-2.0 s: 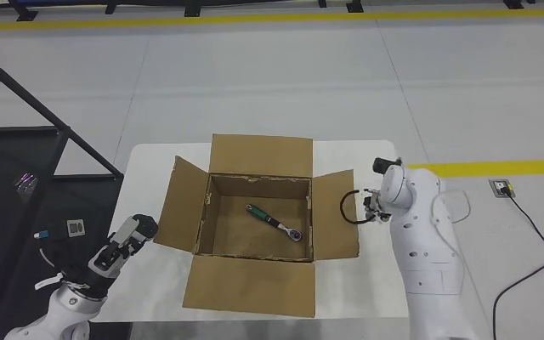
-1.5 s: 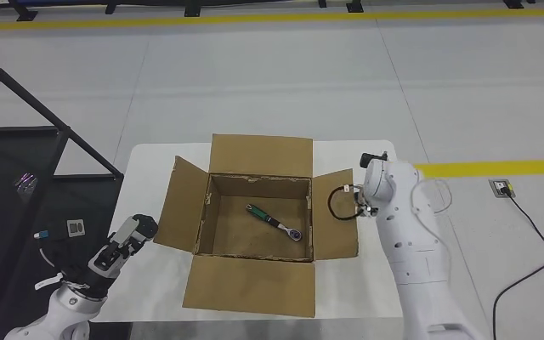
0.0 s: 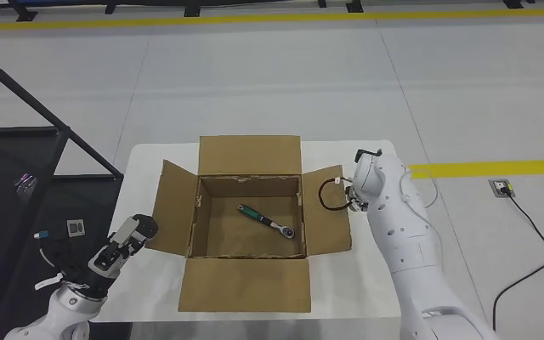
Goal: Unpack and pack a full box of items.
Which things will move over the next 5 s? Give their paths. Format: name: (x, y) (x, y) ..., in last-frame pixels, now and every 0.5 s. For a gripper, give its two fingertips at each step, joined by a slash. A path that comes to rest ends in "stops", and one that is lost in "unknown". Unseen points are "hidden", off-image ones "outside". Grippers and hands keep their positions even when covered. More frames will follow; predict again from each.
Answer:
silver metal socket: (354, 205) (363, 202) (379, 200) (382, 204) (380, 207) (381, 208) (381, 209) hidden hidden (381, 209) (381, 209)
robot's left gripper: (150, 219)/(132, 221) (150, 219)/(132, 221) (150, 219)/(132, 221) (150, 219)/(132, 221) (150, 219)/(132, 221) (150, 219)/(132, 221) (149, 219)/(132, 221) (135, 222)/(112, 225) (136, 223)/(114, 226) (136, 217)/(117, 214) (127, 219)/(104, 216)
robot's right gripper: (351, 199)/(359, 202) (351, 198)/(359, 201) (383, 190)/(390, 196) (381, 195)/(388, 200) (376, 201)/(385, 207) (371, 188)/(396, 207) (353, 140)/(398, 160) (296, 182)/(349, 170) (290, 188)/(342, 173) (252, 218)/(281, 172) (250, 242)/(275, 204)

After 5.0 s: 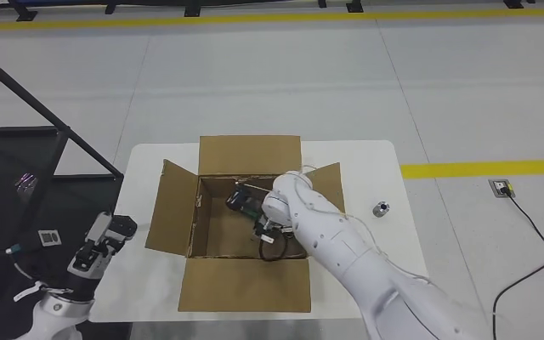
open cardboard box: (248, 219) (248, 219) (248, 219) (248, 219) (248, 219) (248, 219) (248, 219) (247, 224) (243, 235) (242, 241) (241, 246)
green-handled ratchet wrench: (266, 221) (266, 221) (266, 221) (266, 221) (266, 221) (266, 221) (266, 221) (265, 225) (263, 235) (261, 239) (260, 244)
robot's left gripper: (127, 219)/(104, 216) (142, 220)/(124, 219) (139, 222)/(120, 221) (131, 250)/(104, 258) (154, 285)/(151, 280) (168, 289)/(174, 288) (192, 293)/(194, 294) (197, 300)/(197, 300) (193, 318)/(193, 318) (191, 328)/(191, 328) (188, 336)/(188, 336)
robot's right gripper: (250, 242)/(275, 204) (254, 241)/(285, 210) (262, 236)/(280, 217) (251, 232)/(283, 203) (249, 227)/(282, 197) (250, 231)/(282, 201) (250, 234)/(283, 204) (250, 240)/(282, 209) (251, 251)/(280, 216) (256, 252)/(277, 226) (257, 251)/(271, 233)

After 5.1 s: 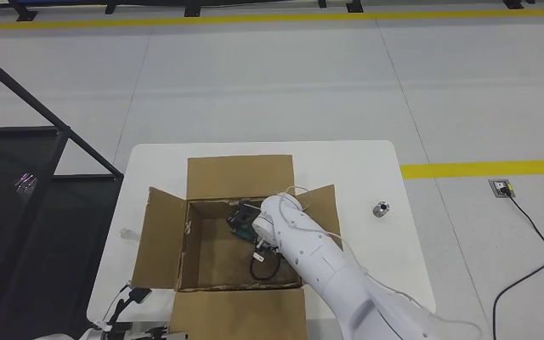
open cardboard box: (241, 247) (240, 247) (239, 247) (239, 247) (238, 246) (236, 242) (233, 234) (235, 224) stops
green-handled ratchet wrench: (259, 245) (259, 245) (258, 245) (258, 245) (257, 243) (252, 232) (242, 225) (238, 224) (301, 200) (351, 200) (367, 227)
robot's left gripper: (188, 337)/(188, 337) (187, 337)/(187, 337) (186, 335)/(186, 335) (186, 333)/(186, 333) (186, 334)/(186, 334) (180, 326)/(180, 326) (170, 310)/(170, 310) (178, 300)/(178, 300) (181, 300)/(179, 301) (171, 305)/(163, 306) (169, 302)/(160, 303)
robot's right gripper: (257, 252)/(271, 234) (258, 255)/(269, 240) (255, 252)/(266, 236) (255, 255)/(266, 239) (262, 251)/(264, 248) (252, 236)/(254, 233) (243, 229)/(245, 226) (249, 236)/(251, 232) (259, 209)/(262, 205) (361, 208)/(365, 207) (364, 237)/(367, 236)

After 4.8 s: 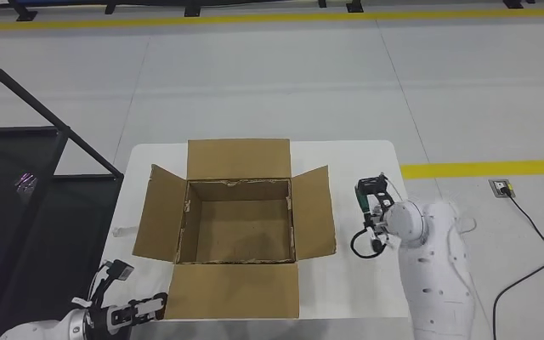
green-handled ratchet wrench: (369, 220) (365, 236) stops
robot's left gripper: (170, 303)/(160, 304) (170, 301)/(163, 301) (168, 300)/(159, 300) (167, 301)/(158, 302) (165, 302)/(154, 304) (159, 298)/(144, 301) (160, 297)/(145, 299) (158, 296)/(142, 299) (156, 294)/(138, 296) (147, 286)/(127, 286) (147, 286)/(127, 287)
robot's right gripper: (366, 226)/(370, 225) (364, 243)/(368, 242) (358, 243)/(367, 241) (349, 226)/(376, 223) (320, 218)/(358, 199) (308, 224)/(342, 202) (296, 214)/(330, 205) (286, 215)/(319, 206) (307, 209)/(346, 199) (342, 217)/(382, 213) (342, 218)/(382, 214)

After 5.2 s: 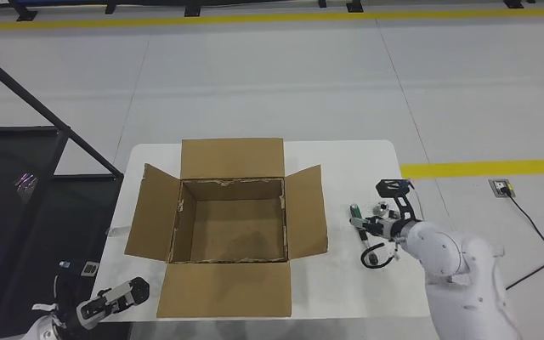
green-handled ratchet wrench: (364, 235) (364, 235) (364, 235) (364, 235) (363, 235) (366, 229) (347, 215) (290, 197) (237, 188) (218, 213) (222, 220)
robot's right gripper: (348, 221)/(391, 219) (345, 242)/(389, 234) (353, 243)/(375, 238) (354, 244)/(371, 240) (358, 243)/(368, 241) (362, 241)/(363, 240) (375, 212)/(376, 211) (322, 188)/(324, 187) (240, 197)/(241, 196) (232, 221)/(232, 220) (238, 227)/(239, 226)

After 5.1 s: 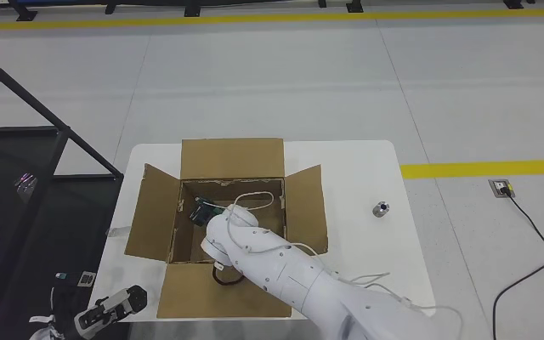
green-handled ratchet wrench: (223, 222) (239, 218) (249, 231) stops
silver metal socket: (381, 209) (381, 209) (381, 209) (381, 209) (381, 209) (381, 209) (381, 209) (381, 209) (381, 209) (381, 209) (377, 179)
robot's left gripper: (145, 294)/(125, 293) (157, 296)/(146, 296) (162, 300)/(154, 301) (161, 297)/(153, 298) (160, 296)/(154, 296) stops
robot's right gripper: (238, 227)/(239, 226) (248, 228)/(249, 227) (254, 238)/(257, 234) (233, 239)/(256, 211) (205, 235)/(236, 202) (207, 238)/(248, 202) (208, 221)/(256, 189) (343, 185)/(397, 195) (360, 200)/(401, 216) (374, 202)/(391, 210) (381, 175)/(390, 178)

